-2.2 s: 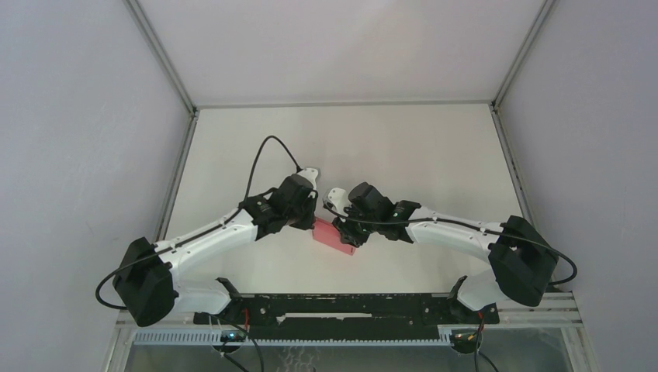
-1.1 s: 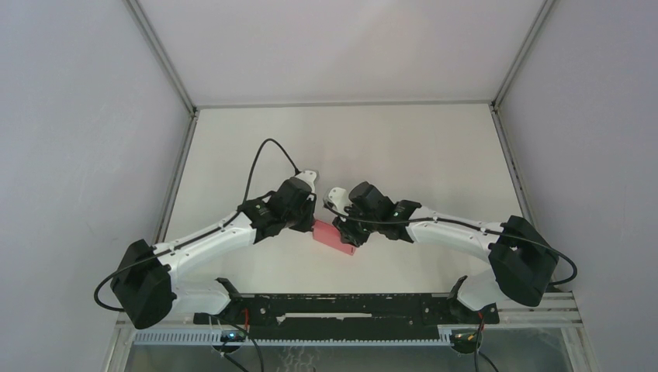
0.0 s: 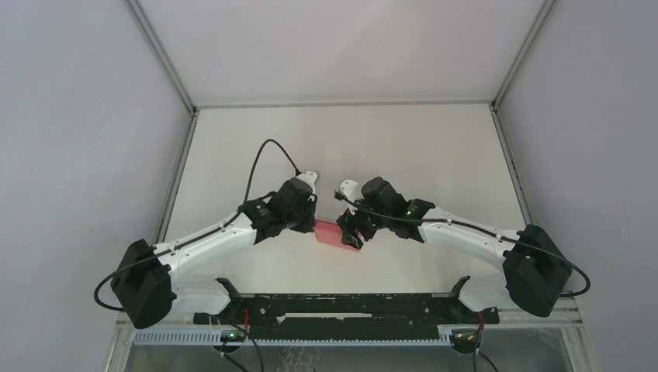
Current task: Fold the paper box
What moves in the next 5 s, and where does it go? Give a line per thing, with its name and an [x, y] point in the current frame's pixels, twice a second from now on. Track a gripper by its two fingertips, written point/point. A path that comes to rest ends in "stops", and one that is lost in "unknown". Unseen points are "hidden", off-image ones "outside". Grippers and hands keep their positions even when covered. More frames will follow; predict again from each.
robot's right gripper: [343, 240]/[353, 224] [352, 230]/[365, 215] [365, 222]/[376, 215] [364, 233]/[374, 225] [361, 238]/[368, 231] [360, 236]/[366, 231] [360, 235]/[364, 232] stops

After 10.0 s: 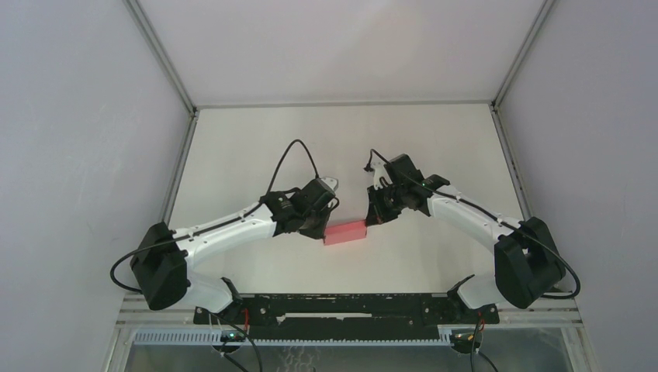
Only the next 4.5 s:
robot's right gripper: [367, 223]/[367, 223] [371, 225]/[371, 225] [372, 225]/[373, 224] [370, 220]/[381, 216] [365, 218]/[377, 215] [365, 218]/[373, 216] [366, 217]/[370, 216] [366, 216]/[369, 215] stops

